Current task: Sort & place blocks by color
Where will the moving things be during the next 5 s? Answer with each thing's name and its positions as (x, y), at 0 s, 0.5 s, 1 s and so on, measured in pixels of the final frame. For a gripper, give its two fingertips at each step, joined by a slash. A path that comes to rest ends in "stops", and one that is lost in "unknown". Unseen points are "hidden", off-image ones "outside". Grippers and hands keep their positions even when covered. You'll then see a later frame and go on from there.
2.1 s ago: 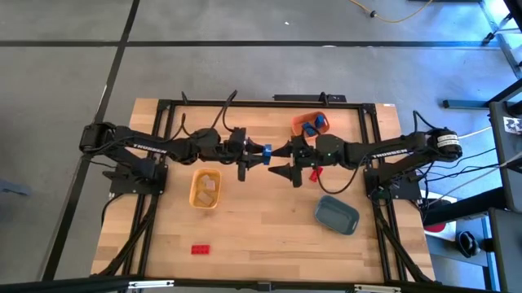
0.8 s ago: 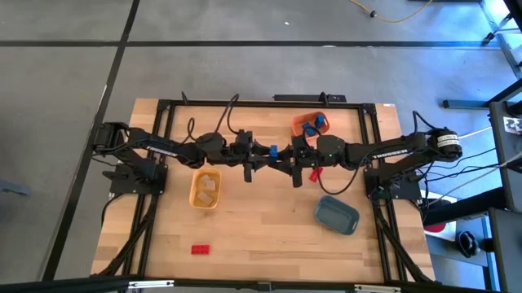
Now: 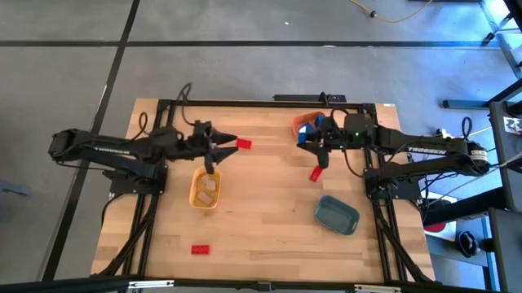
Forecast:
blue block: (303, 136) (303, 134) (305, 126) (308, 120) (304, 124) hidden (301, 130) stops
robot's left gripper: (238, 138)/(239, 148) (233, 142)/(232, 152) (229, 148)/(224, 159) (229, 145)/(224, 155) (229, 135)/(226, 145) (229, 135)/(226, 144) (229, 136)/(226, 145) (230, 139)/(226, 149) (233, 143)/(231, 154) (234, 143)/(234, 153) (250, 155)/(250, 166)
robot's right gripper: (298, 145)/(299, 139) (297, 143)/(299, 138) (298, 133)/(301, 129) (305, 125)/(310, 122) (300, 132)/(305, 130) (299, 132)/(305, 129) (299, 128)/(309, 125) (285, 146)/(288, 138) (280, 155)/(280, 144) (282, 162)/(280, 149) (297, 165)/(295, 151)

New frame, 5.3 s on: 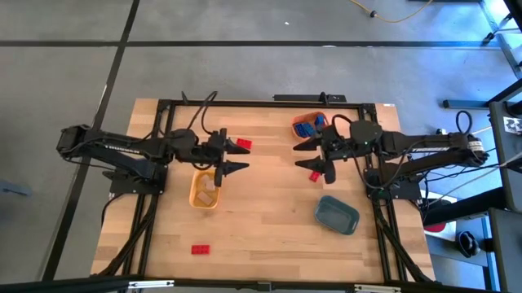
red block: (316, 173) (316, 173) (316, 173) (316, 173) hidden hidden (287, 164) (282, 157) (297, 181) (321, 213) hidden
robot's left gripper: (250, 153)/(249, 165) (250, 153)/(249, 165) (248, 140)/(250, 151) (248, 137)/(250, 149) (249, 140)/(250, 152) (243, 136)/(243, 148) (235, 134)/(235, 144) (257, 149)/(257, 159) (257, 148)/(257, 158) stops
robot's right gripper: (296, 164)/(294, 149) (292, 156)/(294, 144) (318, 163)/(331, 162) (315, 166)/(329, 168) (313, 168)/(326, 173) (314, 170)/(321, 171) (280, 162)/(281, 159) (278, 154)/(277, 149) (283, 188)/(283, 182) (328, 219)/(332, 214) (326, 206)/(333, 205)

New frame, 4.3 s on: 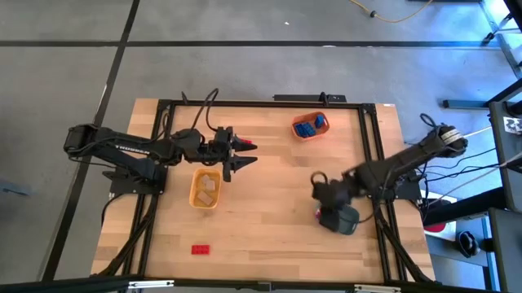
robot's left gripper: (257, 148)/(257, 158) (257, 146)/(257, 156) (257, 143)/(257, 154) (257, 143)/(257, 153) (255, 140)/(255, 151) (251, 135)/(250, 145) (247, 134)/(245, 144) stops
robot's right gripper: (319, 217)/(321, 210) (326, 206)/(333, 205) (326, 207)/(333, 206) (325, 208)/(336, 207) (326, 208)/(337, 206) (314, 208)/(319, 203) (296, 173)/(298, 165) (293, 161)/(294, 151) stops

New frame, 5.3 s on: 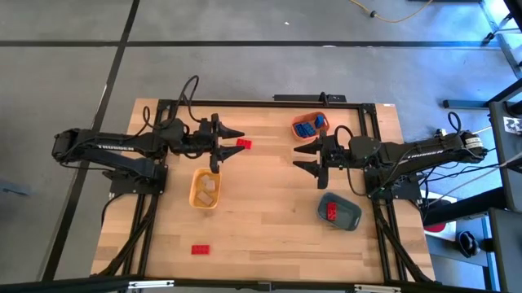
red block: (244, 143) (244, 143) (244, 143) (244, 144) (244, 145) (246, 145) (250, 144) (247, 149) (244, 154) (252, 159) (267, 163)
robot's left gripper: (244, 135)/(245, 147) (256, 133)/(258, 144) (257, 131)/(259, 142) (252, 139)/(252, 151) (246, 139)/(245, 151) (244, 144)/(243, 153) (246, 146)/(246, 151) (245, 153)/(246, 158) (245, 155)/(245, 161) (255, 159)/(255, 166) (273, 167)/(272, 173)
robot's right gripper: (293, 162)/(294, 150) (293, 162)/(294, 150) (293, 162)/(294, 150) (293, 163)/(294, 151) (293, 163)/(294, 151) (289, 165)/(290, 154) (289, 164)/(291, 152) (288, 161)/(290, 150) (288, 161)/(290, 150) (274, 169)/(274, 158) (272, 169)/(272, 158)

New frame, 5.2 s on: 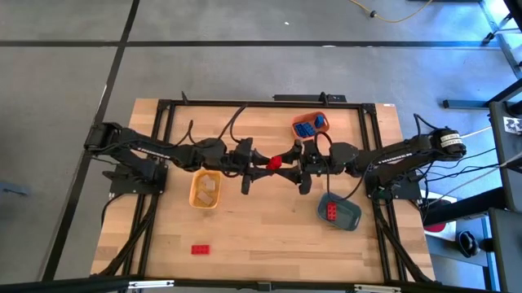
red block: (273, 165) (279, 165) (287, 164) (295, 164) (317, 193) hidden hidden hidden (345, 216) stops
robot's left gripper: (276, 164)/(276, 170) (276, 164)/(276, 170) (264, 150)/(264, 164) (237, 142)/(236, 155) (234, 140)/(233, 153) stops
robot's right gripper: (272, 171)/(271, 160) (272, 168)/(272, 162) (285, 164)/(285, 158) (295, 165)/(295, 159) (304, 189)/(304, 184) (341, 217)/(344, 212) (337, 216)/(339, 209) (339, 224)/(342, 210) (305, 210)/(307, 198) (281, 173)/(280, 161) (280, 172)/(280, 157)

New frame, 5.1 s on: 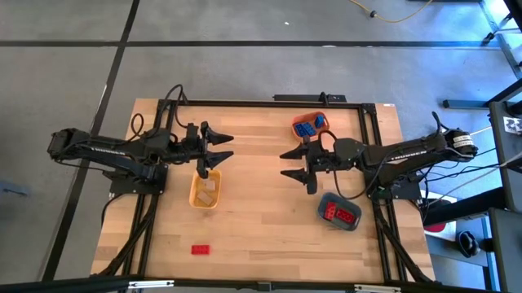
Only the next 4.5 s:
red block: (201, 249) (201, 249) hidden hidden hidden hidden (219, 195) (239, 169) (248, 153) (246, 149)
robot's left gripper: (233, 138)/(233, 152) (219, 185)/(219, 200) (199, 238)/(195, 253) (200, 237)/(198, 253) (201, 241)/(199, 252) (200, 244)/(198, 251) (208, 220)/(207, 228) (239, 158)/(240, 166) (250, 154)/(250, 160) (249, 149)/(250, 155)

